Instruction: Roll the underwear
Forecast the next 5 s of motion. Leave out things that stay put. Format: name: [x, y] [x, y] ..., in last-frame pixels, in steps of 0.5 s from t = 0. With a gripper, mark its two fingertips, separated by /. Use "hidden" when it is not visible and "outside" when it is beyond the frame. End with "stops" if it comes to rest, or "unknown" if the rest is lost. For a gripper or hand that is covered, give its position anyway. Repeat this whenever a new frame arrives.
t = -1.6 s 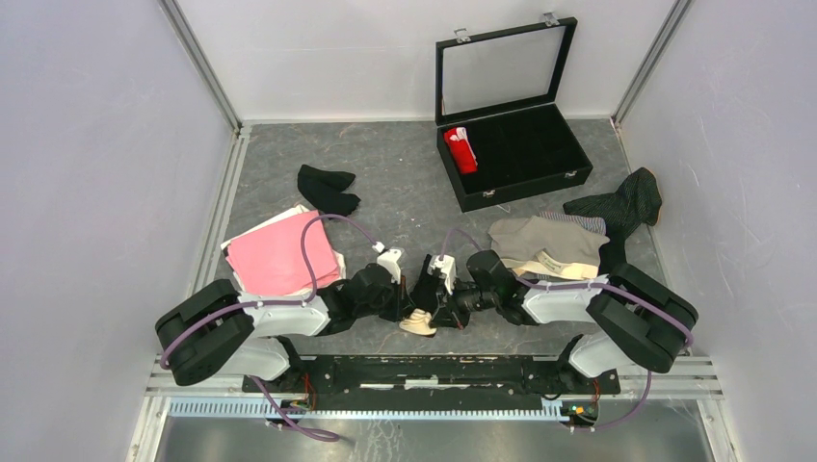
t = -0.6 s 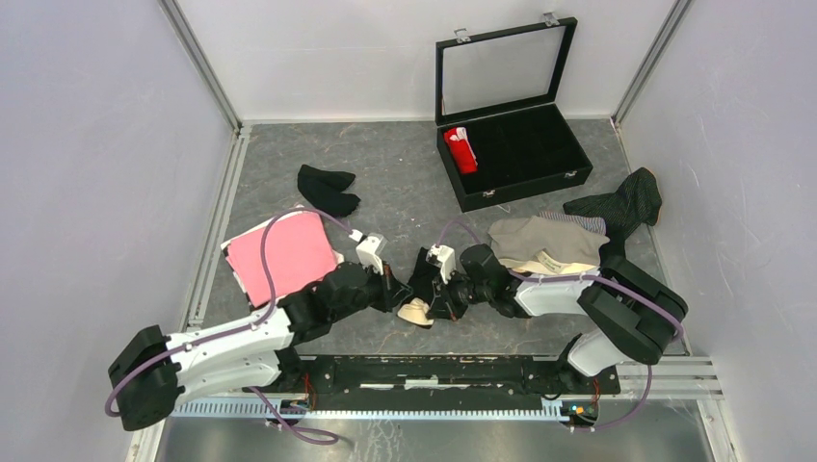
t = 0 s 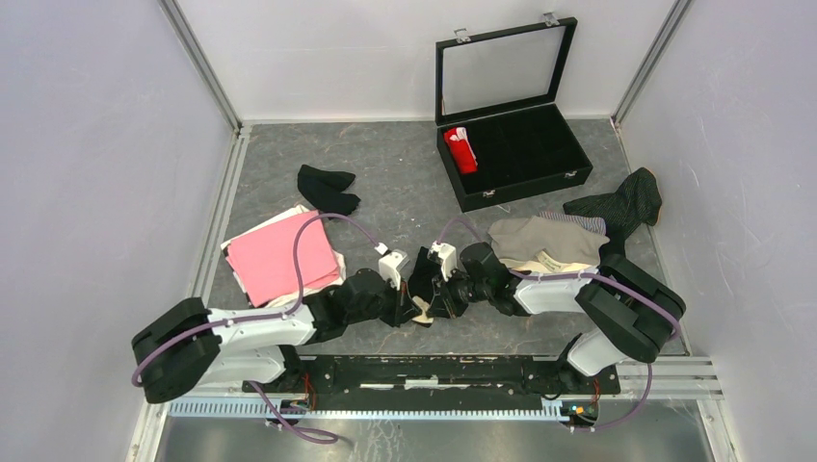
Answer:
robot's left gripper: [421, 311]/[421, 311] [417, 302]/[417, 302] [416, 299]/[416, 299] [415, 299]/[415, 299] [416, 296]/[416, 296] [417, 296]/[417, 296] [419, 295]/[419, 295] [420, 296]/[420, 296] [417, 294]/[417, 294] [397, 274]/[397, 274] [382, 281]/[382, 281]
robot's right gripper: [429, 312]/[430, 311] [428, 312]/[430, 309] [430, 309]/[435, 304] [435, 307]/[451, 289] [442, 289]/[460, 265] [427, 326]/[430, 293] [419, 325]/[416, 301] [417, 316]/[416, 302] [416, 311]/[416, 310] stops

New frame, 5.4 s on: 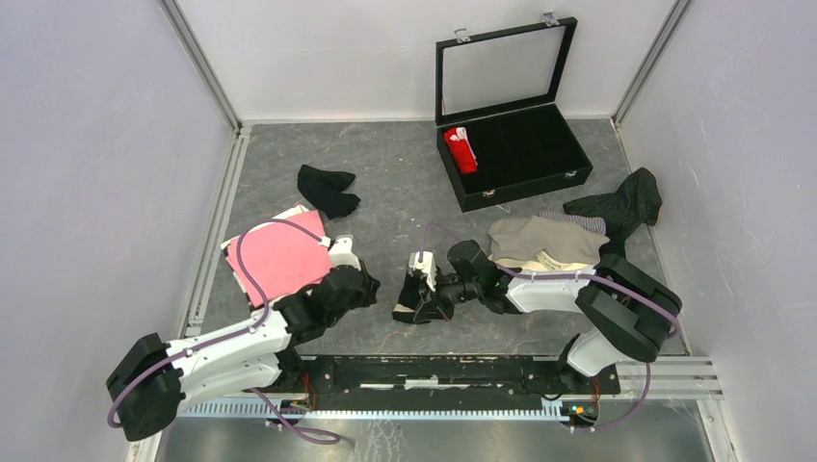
black underwear with beige waistband: [415, 292] [419, 291] [420, 287] [423, 282] [425, 281] [427, 277] [428, 270] [425, 279] [418, 299] stops
robot's left gripper: [378, 282]/[378, 282] [377, 285]/[377, 285] [386, 286]/[386, 286] [402, 293]/[402, 293] [405, 292]/[405, 292] [409, 292]/[409, 292] [420, 290]/[420, 290] [418, 278]/[418, 278] [402, 267]/[402, 267] [411, 283]/[411, 283] [419, 296]/[419, 296]
robot's right gripper: [415, 316]/[415, 316] [422, 311]/[422, 311] [424, 306]/[424, 306] [426, 296]/[426, 296] [428, 300]/[428, 300] [428, 295]/[428, 295] [428, 284]/[428, 284] [428, 286]/[428, 286] [419, 316]/[419, 316] [422, 305]/[422, 305] [422, 304]/[424, 304]

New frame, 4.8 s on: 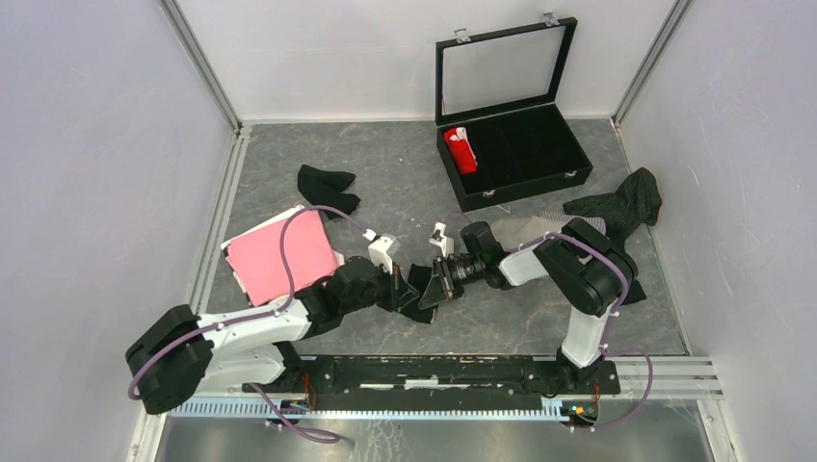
robot's left gripper: [418, 293]/[418, 293] [418, 300]/[418, 300] [414, 290]/[414, 290] [417, 287]/[417, 287] [417, 287]/[417, 287] [418, 286]/[418, 286] [419, 285]/[419, 285] [418, 284]/[418, 284] [395, 279]/[395, 279] [384, 283]/[384, 283] [396, 290]/[396, 290]
robot's right gripper: [422, 305]/[423, 304] [422, 302]/[425, 301] [420, 292]/[431, 288] [433, 279]/[449, 268] [428, 301]/[434, 272] [428, 321]/[425, 295] [426, 311]/[423, 290] [425, 300]/[424, 296] [416, 305]/[416, 305] [408, 305]/[408, 305] [412, 310]/[412, 310]

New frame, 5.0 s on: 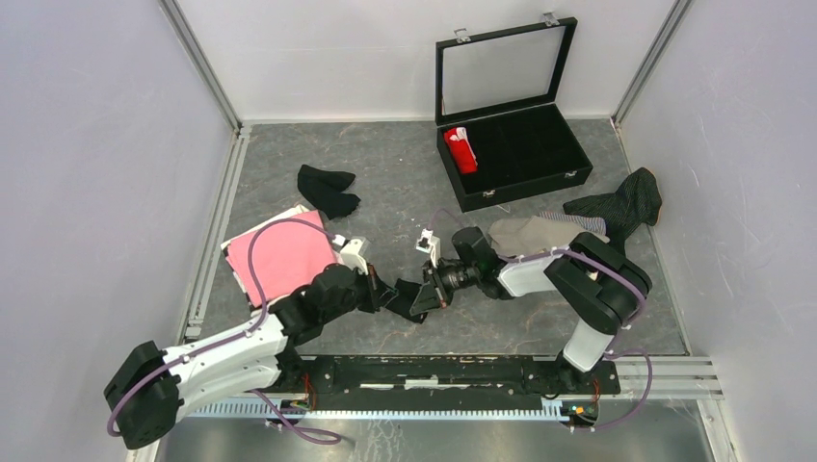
black underwear with beige waistband: [408, 300] [410, 300] [410, 298] [411, 296] [413, 295] [414, 295] [415, 295] [415, 295] [414, 291] [415, 284] [421, 270]
robot's left gripper: [397, 291]/[397, 291] [406, 297]/[406, 297] [406, 296]/[406, 296] [407, 289]/[407, 289] [407, 287]/[407, 287] [408, 286]/[408, 286] [409, 287]/[409, 287] [409, 287]/[409, 287] [399, 278]/[399, 278] [382, 269]/[382, 269] [381, 273]/[381, 273]
robot's right gripper: [412, 310]/[412, 310] [417, 305]/[417, 305] [416, 305]/[418, 303] [419, 299]/[429, 294] [420, 287]/[438, 271] [414, 289]/[429, 274] [412, 292]/[419, 283] [413, 292]/[417, 287] [414, 294]/[417, 290] [418, 270]/[420, 267] [426, 261]/[428, 259]

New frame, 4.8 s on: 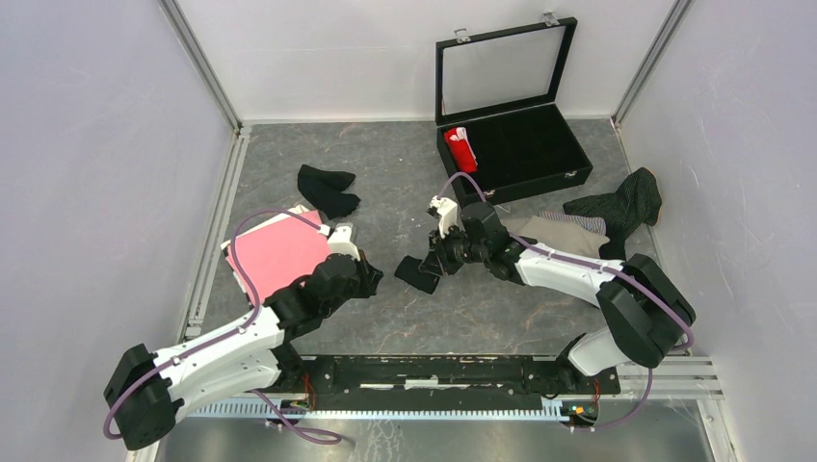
black underwear with beige waistband: [417, 274] [429, 259] [445, 226] [460, 186] [470, 160] [472, 164] [472, 172] stops
robot's right gripper: [421, 266]/[423, 264] [434, 251]/[436, 250] [446, 229]/[448, 228] [478, 154]/[480, 153] [478, 155]/[479, 155] [479, 160]/[481, 160] [479, 166]/[480, 166] [483, 178]/[484, 178] [483, 183]/[488, 182] [480, 174]/[495, 168] [505, 165]/[537, 160]

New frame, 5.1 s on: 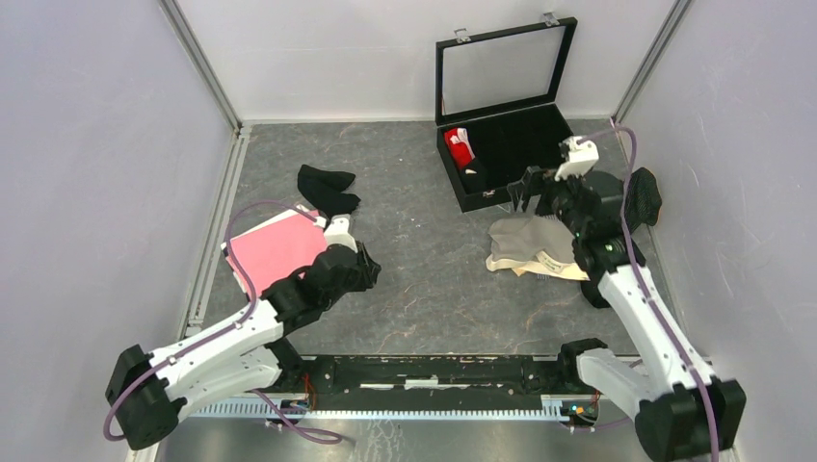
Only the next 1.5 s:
robot's left gripper: [370, 267]/[379, 266] [325, 260]/[360, 254] [304, 253]/[342, 246] [302, 253]/[340, 246]
robot's right gripper: [512, 185]/[545, 181] [528, 235]/[564, 228] [536, 241]/[574, 235] [537, 244]/[576, 239]

